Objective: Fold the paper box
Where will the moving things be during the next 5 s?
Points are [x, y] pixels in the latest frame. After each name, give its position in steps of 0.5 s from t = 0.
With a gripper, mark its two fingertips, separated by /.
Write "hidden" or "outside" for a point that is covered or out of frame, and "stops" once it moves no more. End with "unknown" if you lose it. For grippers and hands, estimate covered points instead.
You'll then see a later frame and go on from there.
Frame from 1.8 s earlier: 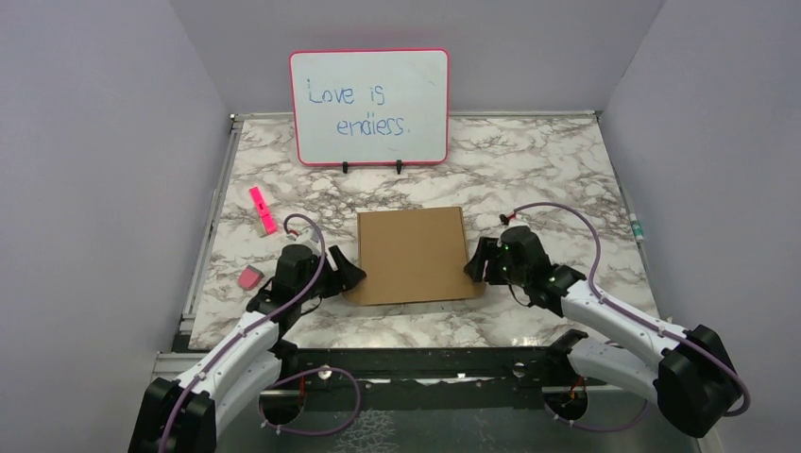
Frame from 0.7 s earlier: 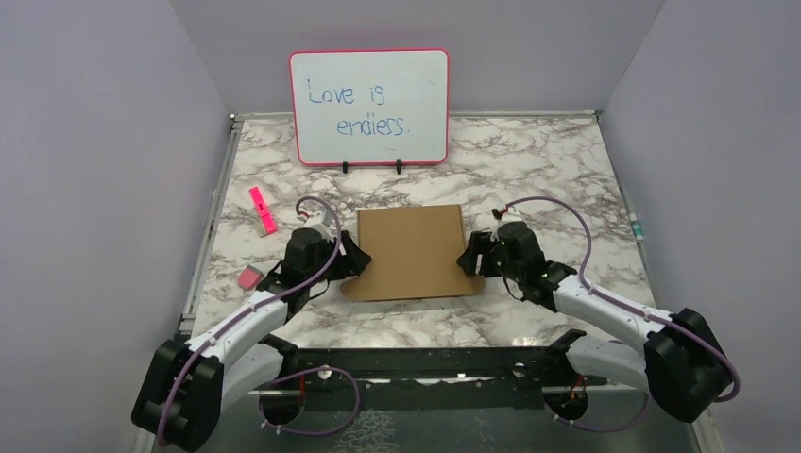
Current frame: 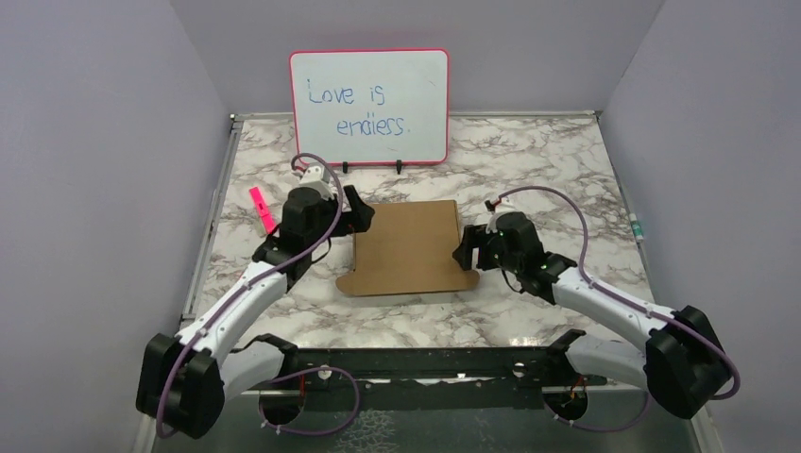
robot's left gripper: [340, 212]/[371, 208] [298, 187]/[338, 190] [294, 202]/[334, 204] [288, 202]/[327, 203] [288, 203]/[327, 203] [288, 203]/[328, 204] [272, 189]/[315, 193] [271, 204]/[315, 214] [298, 208]/[335, 222] [304, 206]/[339, 220] [311, 201]/[342, 214]
robot's right gripper: [454, 253]/[479, 249] [428, 274]/[450, 254] [408, 313]/[418, 281] [411, 295]/[413, 273] [410, 280]/[410, 275] [415, 265]/[415, 265] [412, 252]/[412, 252] [413, 240]/[413, 240] [409, 219]/[410, 215] [404, 221]/[411, 199] [454, 214]/[473, 196]

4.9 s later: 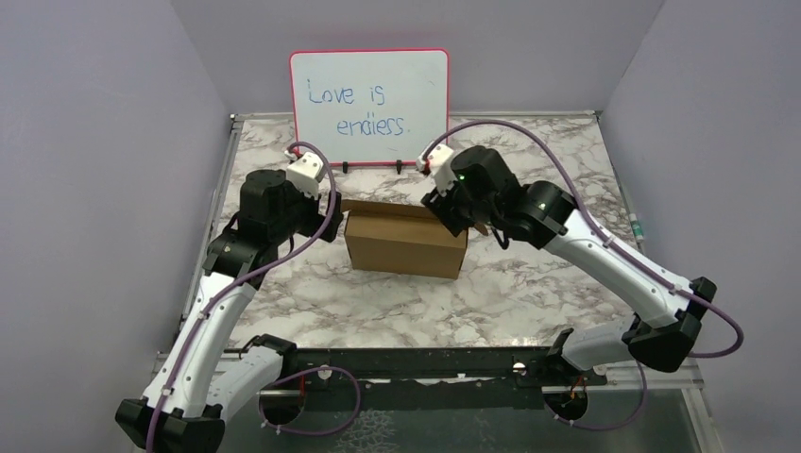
robot's left gripper: [309, 201]/[342, 215] [319, 200]/[344, 212] [337, 203]/[343, 207] [345, 206]/[348, 208] [345, 210]/[348, 212] [345, 212]/[347, 213] [344, 212]/[346, 213] [342, 212]/[344, 212] [344, 215]/[345, 215] [348, 214]/[349, 214] [354, 207]/[355, 207]
robot's right gripper: [441, 215]/[459, 194] [476, 225]/[487, 217] [476, 224]/[478, 223] [473, 225]/[474, 225] [468, 221]/[469, 221] stops

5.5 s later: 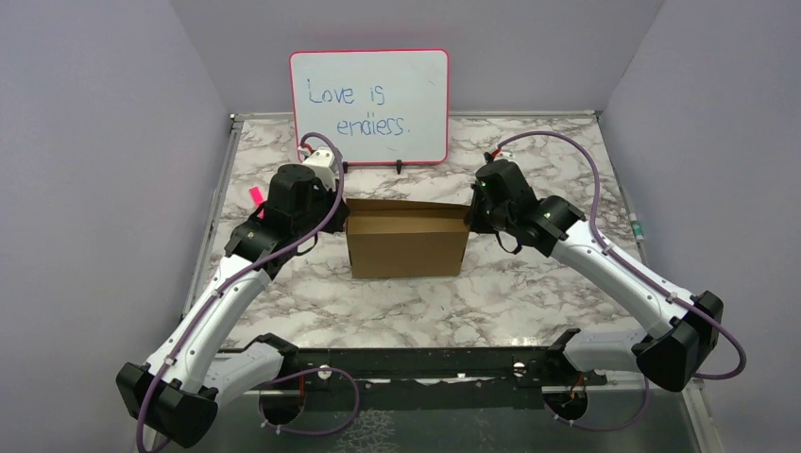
robot's left gripper: [350, 210]/[350, 210] [348, 208]/[348, 208] [343, 210]/[343, 210] [344, 216]/[344, 216] [342, 223]/[349, 224] [346, 223]/[350, 223] [345, 224]/[348, 225] stops
robot's right gripper: [465, 220]/[466, 220] [462, 227]/[463, 227] [457, 231]/[458, 231] [447, 237]/[465, 237] [446, 235]/[466, 236] [448, 233]/[464, 234] [448, 232]/[464, 233] [458, 228]/[477, 229] [463, 224]/[470, 224] stops

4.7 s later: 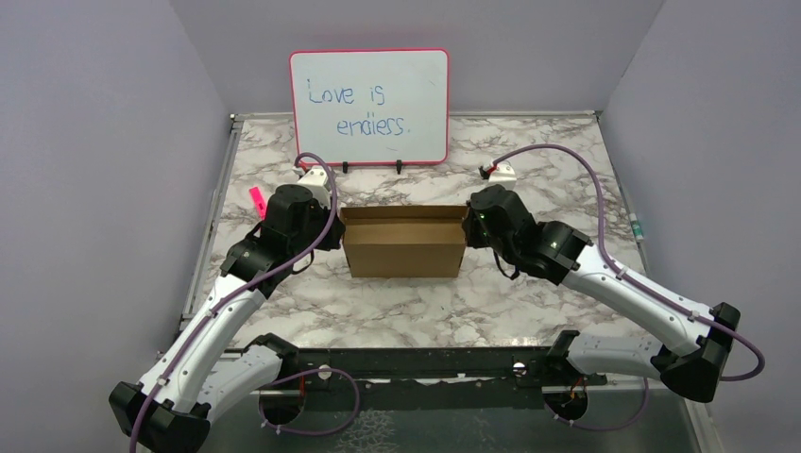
robot's left gripper: [343, 227]/[345, 227] [343, 227]/[345, 227] [344, 227]/[345, 227] [342, 227]/[343, 227] [343, 234]/[344, 234] [332, 240]/[351, 241] [322, 217]/[348, 215] [335, 207]/[345, 206] [346, 223]/[350, 223] [340, 233]/[348, 232] [339, 232]/[348, 230]
robot's right gripper: [465, 223]/[466, 223] [465, 225]/[466, 225] [462, 226]/[463, 226] [462, 230]/[462, 230] [461, 236]/[461, 236] [455, 238]/[474, 237] [453, 216]/[478, 215] [452, 211]/[473, 210] [447, 223]/[464, 223] stops

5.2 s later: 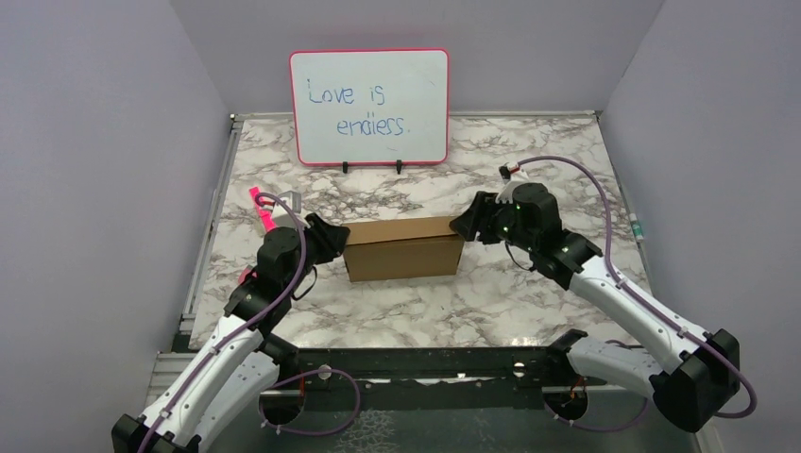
brown cardboard box: [403, 248] [404, 247] [413, 239] stops
robot's left gripper: [340, 232]/[348, 230] [344, 232]/[351, 230] [353, 226]/[359, 223] [358, 219]/[361, 217] [356, 221]/[360, 219] [347, 224]/[359, 221] [354, 229]/[360, 228] [353, 225]/[357, 223] [331, 216]/[358, 214] [345, 193]/[373, 208] [394, 213]/[412, 243]
robot's right gripper: [453, 223]/[469, 222] [454, 230]/[462, 230] [463, 224]/[469, 223] [465, 220]/[471, 219] [465, 219]/[471, 218] [465, 221]/[472, 221] [465, 223]/[470, 222] [464, 220]/[468, 218] [463, 220]/[473, 218] [487, 219]/[512, 209] [528, 241]/[563, 227]

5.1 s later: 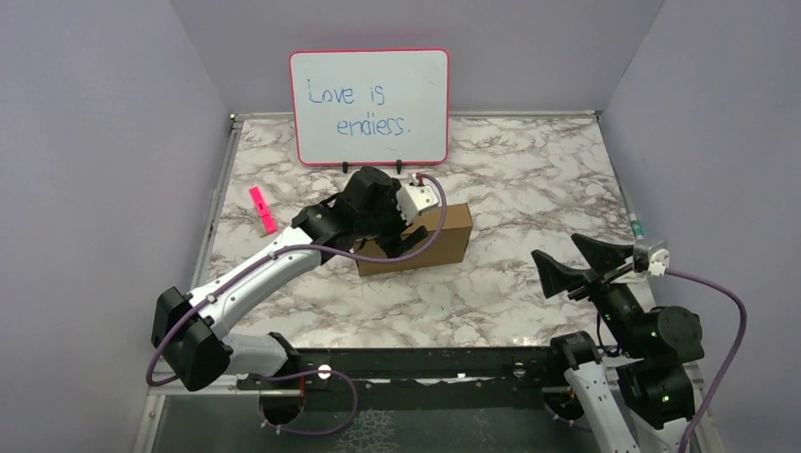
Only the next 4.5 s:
robot's left gripper: [397, 214]/[414, 245] [404, 207]/[414, 229] [408, 211]/[419, 242] [409, 210]/[420, 243] [416, 212]/[422, 238] [411, 215]/[414, 239] [418, 240]/[418, 265] [425, 255]/[423, 292] [382, 191]/[409, 219] [289, 173]/[329, 173]

